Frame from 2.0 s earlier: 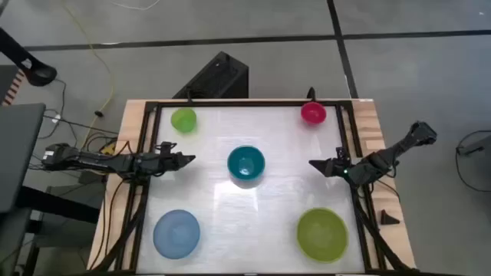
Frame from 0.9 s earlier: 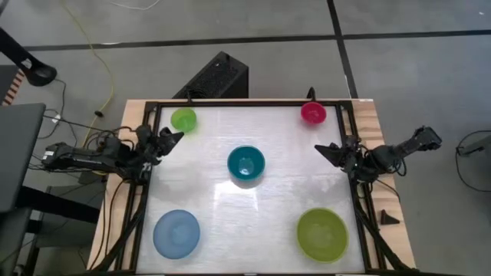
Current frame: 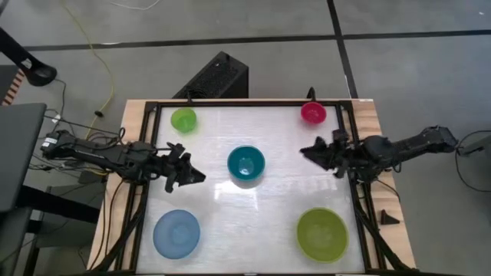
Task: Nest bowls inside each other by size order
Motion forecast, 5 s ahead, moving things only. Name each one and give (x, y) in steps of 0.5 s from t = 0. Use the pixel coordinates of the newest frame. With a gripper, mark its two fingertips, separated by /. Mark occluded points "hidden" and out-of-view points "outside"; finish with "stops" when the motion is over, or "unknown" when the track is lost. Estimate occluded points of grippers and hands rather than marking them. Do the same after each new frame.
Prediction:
translucent blue bowl: (176, 234) (176, 234) (176, 234) (176, 234) (182, 244) (188, 253) stops
robot's left gripper: (206, 176)/(205, 178) (199, 142)/(199, 145) (184, 197)/(184, 199) (167, 211)/(166, 214) (176, 218)/(176, 221) (196, 217)/(196, 219) (217, 174)/(217, 176) (217, 165)/(218, 167) (217, 165)/(218, 166) (216, 158)/(218, 159) (214, 143)/(215, 144)
robot's right gripper: (297, 156)/(293, 151) (250, 194)/(245, 187) (226, 220)/(221, 216) (218, 206)/(215, 201) (217, 205)/(214, 201) (222, 218)/(218, 214) (218, 241)/(215, 236) (207, 255)/(207, 251) (200, 236)/(201, 230) (205, 241)/(206, 235) (206, 240)/(208, 233)

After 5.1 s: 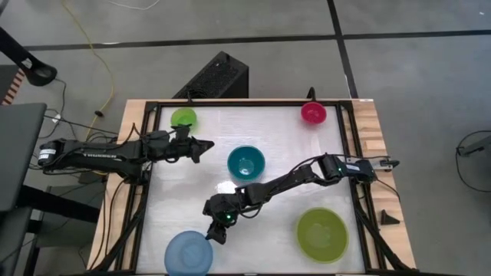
translucent blue bowl: (189, 255) (189, 255) (189, 255) (189, 255) (189, 255) (206, 250) (228, 242) (229, 242) (229, 242) (234, 241) (256, 233)
robot's left gripper: (214, 143)/(215, 144) (213, 162)/(213, 163) (160, 209)/(160, 210) (152, 231)/(153, 231) (156, 261)/(156, 262) (186, 259)/(186, 260) (206, 237)/(207, 237) (210, 223)/(211, 224) (212, 220)/(212, 221) stops
robot's right gripper: (206, 240)/(208, 234) (207, 244)/(209, 237) (205, 240)/(208, 233) (199, 217)/(202, 212) (203, 188)/(206, 182) (213, 197)/(216, 190) (231, 212)/(234, 204) (238, 223)/(241, 215) (236, 225)/(239, 218) (239, 228)/(240, 227) (254, 209)/(255, 208)

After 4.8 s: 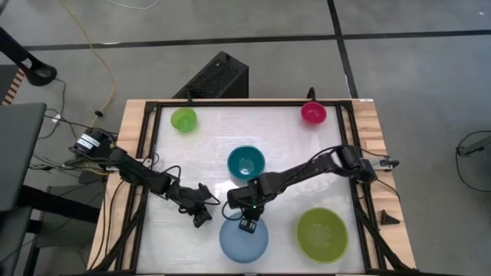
translucent blue bowl: (244, 238) (274, 226) (303, 232) (321, 246) (317, 247) stops
large olive green bowl: (322, 235) (322, 235) (322, 236) (318, 240) (316, 245) stops
robot's left gripper: (212, 219)/(212, 220) (213, 218)/(214, 218) (216, 214)/(217, 215) (219, 214)/(219, 214) (220, 213)/(220, 214) (220, 213)/(221, 214) (221, 213)/(221, 213) (231, 200)/(231, 201) (229, 168)/(229, 169) (215, 156)/(215, 156) (213, 154)/(213, 154)
robot's right gripper: (249, 220)/(250, 218) (283, 203)/(284, 201) (320, 212)/(321, 211) (337, 232)/(339, 231) (329, 237)/(332, 236) (323, 237)/(335, 230) (313, 209)/(324, 203) (289, 175)/(299, 168) (265, 179)/(270, 166) (258, 187)/(257, 175) (256, 188)/(255, 177)

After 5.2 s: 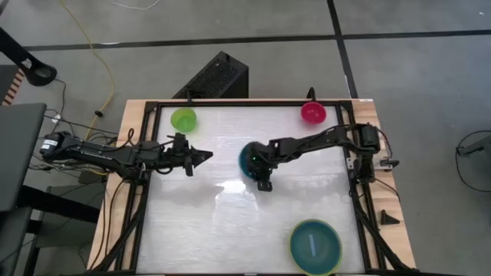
translucent blue bowl: (315, 247) (315, 247) (315, 247) (315, 247) (315, 247) (322, 241) (312, 246) (302, 251) stops
large olive green bowl: (315, 247) (315, 247) (315, 247) (315, 247) (315, 247) (320, 241) (310, 245) (302, 251) stops
teal bowl: (255, 160) (255, 153) (276, 179) (296, 202) (318, 226) (325, 234) (311, 245) (300, 251) stops
robot's left gripper: (213, 153)/(213, 154) (213, 155)/(213, 155) (212, 155)/(212, 156) (212, 156)/(212, 156) (212, 156)/(212, 156) (211, 153)/(211, 153) (211, 152)/(211, 152) (211, 153)/(211, 153) (210, 154)/(211, 154) (211, 142)/(211, 142) (203, 130)/(203, 130)
robot's right gripper: (254, 181)/(254, 175) (259, 167)/(259, 165) (284, 191)/(284, 189) (305, 216)/(306, 213) (334, 242)/(334, 239) (338, 259)/(337, 256) (321, 264)/(320, 259) (314, 270)/(313, 261) (300, 260)/(301, 247) (284, 194)/(288, 184) (285, 151)/(290, 142)

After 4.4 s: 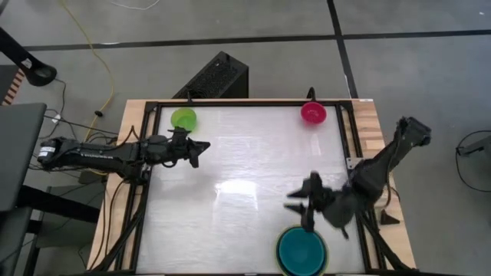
small lime green bowl: (183, 120) (183, 120) (183, 120) (183, 120) (183, 120) (182, 120) (180, 121) (179, 123) (192, 130) (224, 146) (252, 182)
robot's left gripper: (210, 144)/(211, 144) (207, 131)/(207, 132) (193, 126)/(194, 126) (196, 121)/(197, 121) (193, 122)/(193, 122) (191, 128)/(191, 128) (190, 127)/(191, 127) (190, 126)/(193, 128) (189, 132)/(189, 133) (221, 150)/(221, 150) (250, 184)/(250, 184)
robot's right gripper: (286, 208)/(289, 197) (286, 156)/(291, 147) (287, 137)/(292, 129) (299, 132)/(304, 125) (297, 132)/(302, 125) (300, 130)/(305, 123) (300, 130)/(306, 123) (302, 132)/(307, 125) (301, 135)/(306, 128) (299, 138)/(304, 131) (308, 132)/(313, 126)

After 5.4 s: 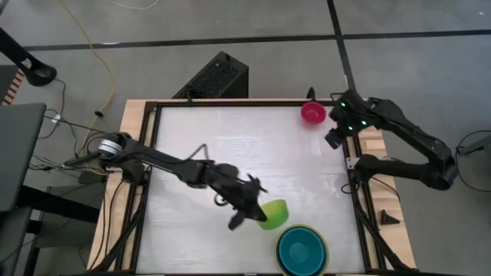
small lime green bowl: (273, 215) (293, 230) (298, 228) (299, 246) stops
robot's left gripper: (266, 219)/(266, 219) (285, 240)/(285, 240) (293, 245)/(293, 245) (294, 261)/(294, 261) (305, 263)/(305, 264) (312, 248)/(310, 258) (329, 204)/(327, 211) (318, 158)/(317, 166) (296, 127)/(296, 136) (293, 127)/(294, 136) (269, 98)/(270, 107)
robot's right gripper: (326, 139)/(332, 133) (334, 148)/(341, 143) (330, 142)/(337, 138) (331, 140)/(337, 136) (324, 139)/(330, 136) (317, 147)/(323, 143) (307, 138)/(312, 133) (308, 130)/(314, 126) (307, 125)/(312, 120) (306, 129)/(310, 126) (301, 126)/(302, 125)

